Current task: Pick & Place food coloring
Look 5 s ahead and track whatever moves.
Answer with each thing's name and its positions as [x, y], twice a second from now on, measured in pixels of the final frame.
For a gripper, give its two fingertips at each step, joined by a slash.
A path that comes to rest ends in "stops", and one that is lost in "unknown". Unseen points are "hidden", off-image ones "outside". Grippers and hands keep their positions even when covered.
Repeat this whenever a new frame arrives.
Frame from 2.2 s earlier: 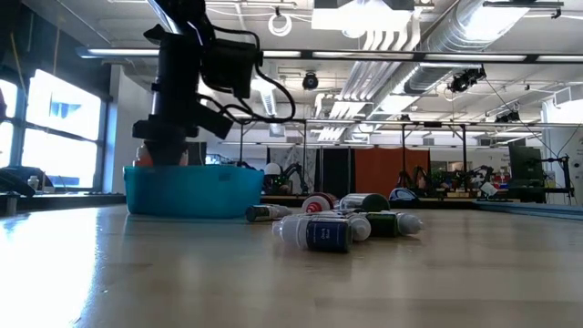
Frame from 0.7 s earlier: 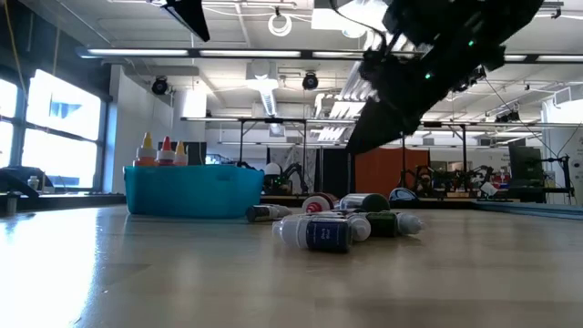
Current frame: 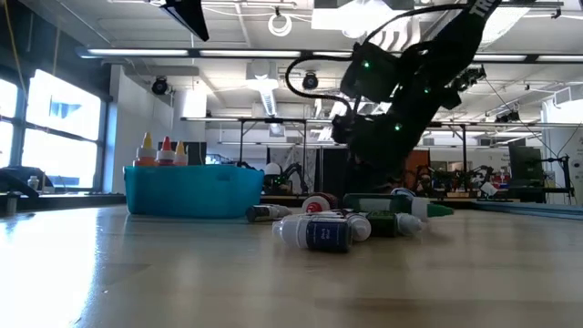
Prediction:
green food coloring bottle: [394, 206] [401, 206] [401, 206] [395, 206] [386, 206] [375, 205] stops
red food coloring bottle: [320, 205] [320, 205] [320, 205] [320, 205] [312, 205] [300, 205] [297, 206] stops
robot's left gripper: [207, 40]/[207, 40] [202, 46]/[202, 46] [199, 55]/[199, 55] stops
robot's right gripper: [345, 219]/[349, 219] [377, 178]/[374, 178] [422, 204]/[415, 202] [424, 221]/[417, 218] [406, 213]/[398, 210] [398, 209]/[391, 208] [388, 206]/[382, 202] [411, 220]/[401, 212] [412, 224]/[401, 217] [401, 225]/[394, 220] [407, 197]/[398, 196]

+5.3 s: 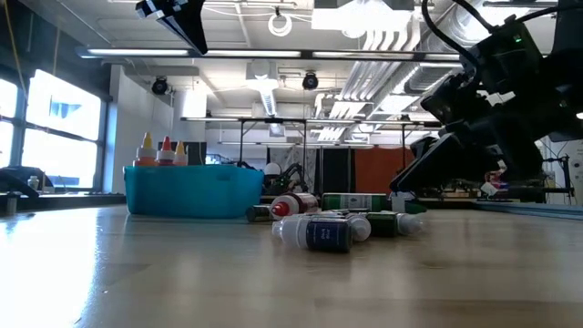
green food coloring bottle: [372, 205] [372, 205] [372, 205] [373, 205] [377, 205] [380, 205] [371, 199] [333, 170] [274, 149] [222, 142] [205, 179]
robot's left gripper: [206, 53]/[206, 53] [207, 53]/[207, 53] [208, 52]/[208, 52] [207, 53]/[207, 53] [206, 53]/[206, 53] [206, 54]/[206, 54] [207, 53]/[207, 53] [207, 48]/[207, 48] [196, 31]/[196, 31] [173, 26]/[173, 26] [165, 30]/[165, 30]
robot's right gripper: [400, 190]/[391, 190] [404, 202]/[394, 200] [398, 205]/[390, 204] [382, 230]/[375, 226] [400, 238]/[391, 234] [409, 226]/[398, 223] [401, 213]/[394, 212] [347, 167]/[344, 166] [288, 67]/[287, 64] [239, 140]/[234, 131] [229, 168]/[219, 160]

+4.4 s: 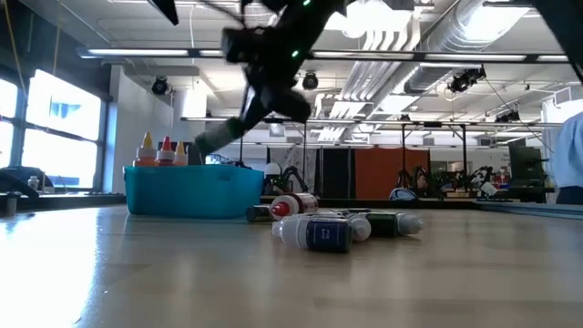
green food coloring bottle: [226, 133] [205, 179] [205, 179] [198, 179] stops
red food coloring bottle: [295, 206] [295, 206] [295, 206] [295, 206] [295, 206] [295, 206] [295, 206] [299, 206] [302, 206] [307, 206] [312, 206]
robot's left gripper: [176, 24]/[176, 24] [166, 30]/[166, 30] [166, 30]/[166, 30] [165, 30]/[165, 30] [164, 32]/[164, 32] stops
robot's right gripper: [246, 128]/[243, 120] [230, 167]/[220, 158] [227, 169]/[216, 159] [206, 155]/[194, 141] [224, 134]/[219, 121] [301, 43]/[288, 54] [313, 142]/[295, 144] [304, 197]/[283, 190] [301, 209]/[279, 200] [301, 229]/[284, 221] [308, 232]/[285, 222]

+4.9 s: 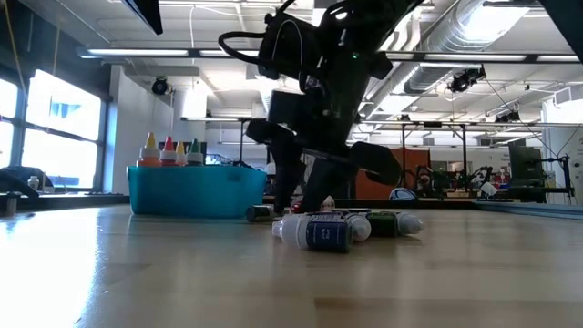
red food coloring bottle: [312, 206] [312, 206] [314, 205] [309, 193] [266, 127] [216, 91] [213, 139] [199, 159] [175, 172] stops
robot's right gripper: [307, 232]/[286, 222] [321, 233]/[295, 221] [330, 232]/[305, 222] [317, 229]/[297, 220] [271, 107]/[262, 99] [210, 65]/[214, 68] [199, 113]/[207, 117] [197, 133]/[204, 137] [193, 129]/[200, 133] [209, 171]/[215, 171] [211, 157]/[211, 157]

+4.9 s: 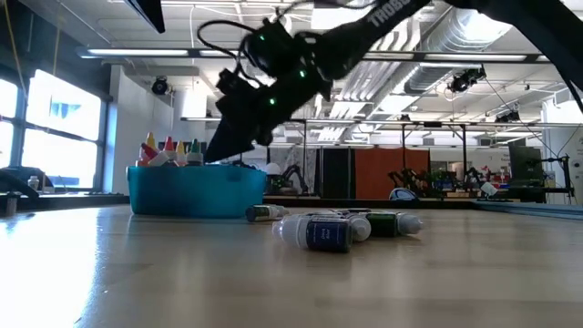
robot's right gripper: [205, 160]/[205, 160] [205, 180]/[205, 180] [187, 194]/[187, 194] [189, 191]/[189, 191] [187, 188]/[187, 188] [180, 170]/[180, 170] [143, 123]/[143, 123] [133, 129]/[133, 129] [147, 140]/[147, 140] [153, 138]/[153, 138] [214, 151]/[214, 151]

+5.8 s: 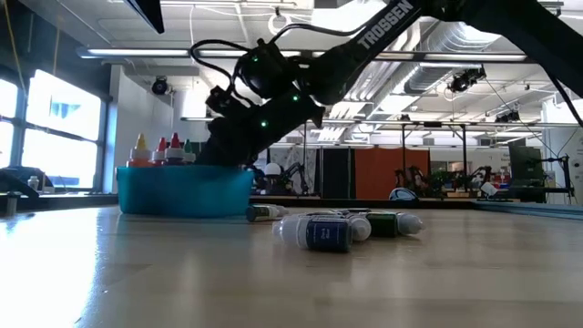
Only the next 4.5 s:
robot's left gripper: [163, 33]/[163, 33] [163, 33]/[163, 33] [163, 33]/[163, 33] [161, 36]/[161, 36] [166, 24]/[166, 24] [215, 76]/[215, 76] [299, 139]/[301, 126] [304, 181]/[306, 177] [274, 191]/[289, 192] [289, 171]/[305, 170]
robot's right gripper: [188, 180]/[188, 180] [178, 155]/[178, 155] [178, 163]/[178, 163] [189, 127]/[189, 127] outside outside outside outside stops

